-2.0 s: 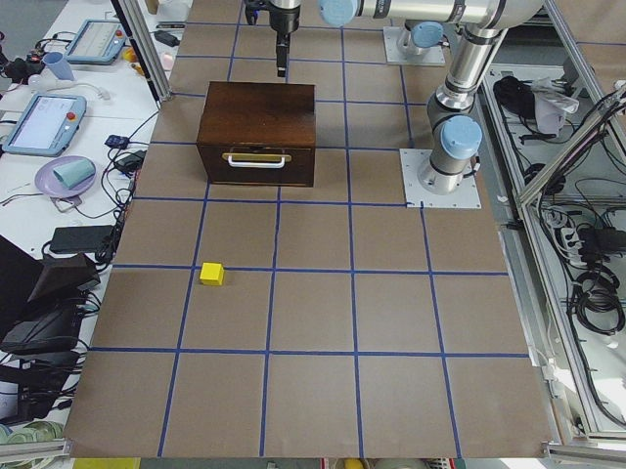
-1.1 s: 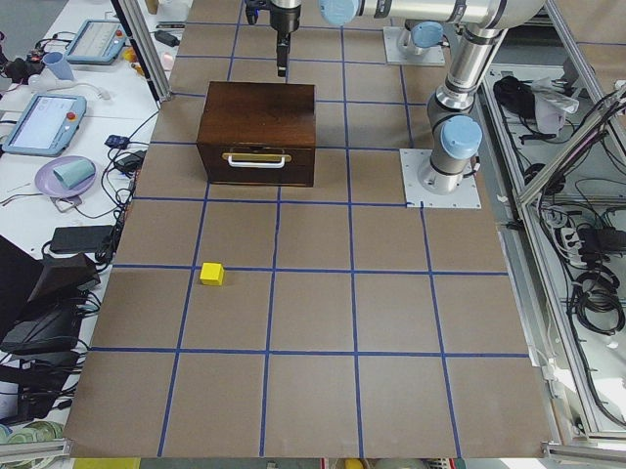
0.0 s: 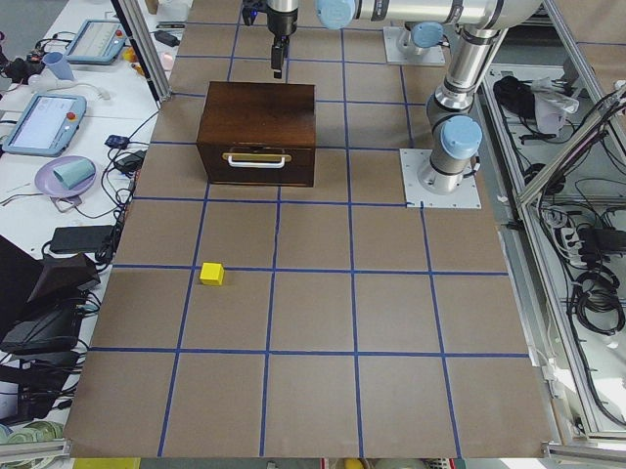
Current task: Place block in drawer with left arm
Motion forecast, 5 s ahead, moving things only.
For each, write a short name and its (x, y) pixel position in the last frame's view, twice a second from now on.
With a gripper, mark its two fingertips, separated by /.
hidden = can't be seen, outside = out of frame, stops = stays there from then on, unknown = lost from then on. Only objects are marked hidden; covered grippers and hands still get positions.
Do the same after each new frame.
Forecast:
robot's left gripper: (278, 79)/(283, 60) (272, 93)/(276, 73) (265, 118)/(270, 97) (258, 148)/(263, 124) (249, 172)/(256, 146) (249, 182)/(254, 155) (253, 185)/(257, 158) (254, 188)/(258, 162) (253, 192)/(257, 165) (251, 194)/(255, 167) (248, 196)/(252, 170)

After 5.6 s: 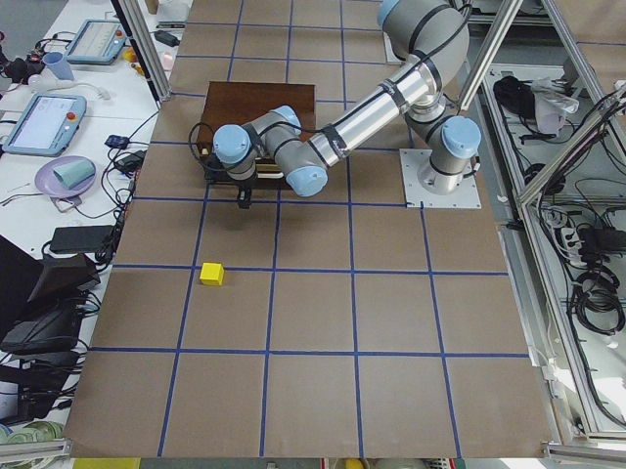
wooden drawer with white handle: (256, 155) (256, 158) (256, 160) (256, 162) (256, 164) (255, 167) stops
robot's left gripper: (248, 203)/(252, 176) (249, 207)/(252, 180) (250, 211)/(253, 183) (250, 213)/(253, 185) (250, 216)/(253, 189) (251, 221)/(255, 193) (251, 223)/(255, 196) (250, 226)/(255, 198) (250, 227)/(255, 199) (247, 225)/(252, 197) (244, 228)/(249, 200)

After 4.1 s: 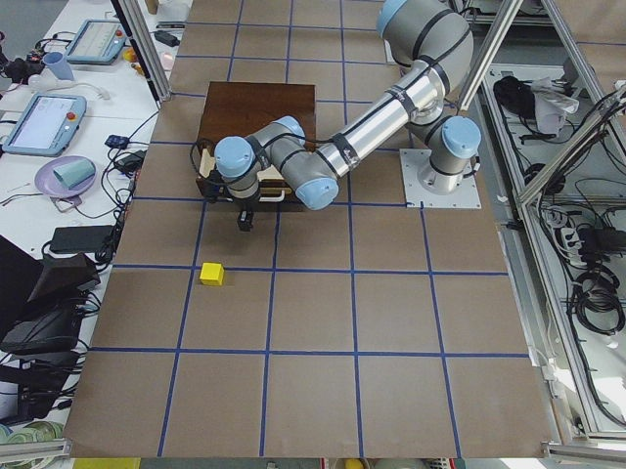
yellow block: (212, 274) (212, 274) (212, 274) (212, 274) (212, 274) (212, 274) (212, 274) (212, 274) (213, 271) (215, 265) (217, 260)
robot's left gripper: (250, 226)/(255, 199) (247, 225)/(252, 197) (241, 233)/(246, 205) (225, 251)/(229, 224) (205, 270)/(211, 244) (200, 279)/(208, 253) (201, 283)/(210, 257) (203, 284)/(213, 259) (205, 284)/(213, 264) (206, 281)/(212, 265) (210, 270)/(216, 254)

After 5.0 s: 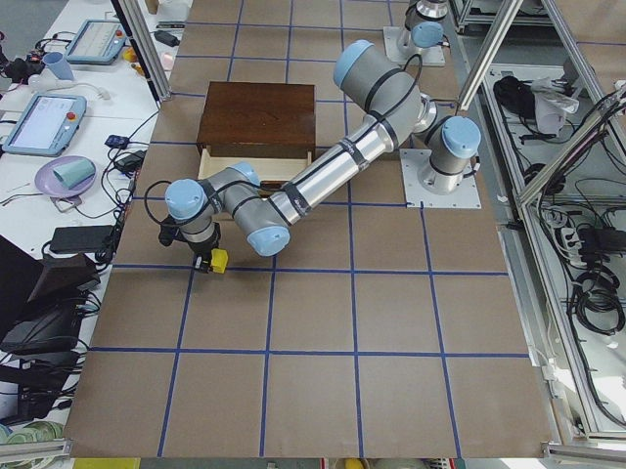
yellow block: (217, 260) (231, 233) (245, 207) (256, 182) (257, 173) (258, 163) (258, 158) (255, 164) (256, 168) stops
robot's left gripper: (210, 270)/(216, 254) (227, 247)/(231, 231) (246, 222)/(247, 205) (253, 187)/(253, 172) (255, 162)/(254, 148) (255, 164)/(255, 149) (253, 167)/(255, 153) (252, 172)/(254, 158) (251, 175)/(253, 161) (250, 176)/(252, 155) (253, 168)/(256, 144)

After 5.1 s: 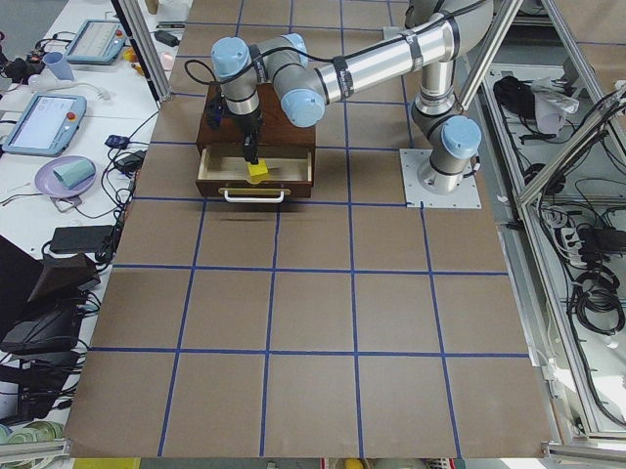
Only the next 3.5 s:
robot's left gripper: (256, 163)/(259, 139) (270, 142)/(272, 118) (285, 124)/(287, 99) (289, 104)/(290, 81) (293, 81)/(295, 60) (291, 79)/(292, 59) (286, 81)/(287, 61) (285, 82)/(286, 61)

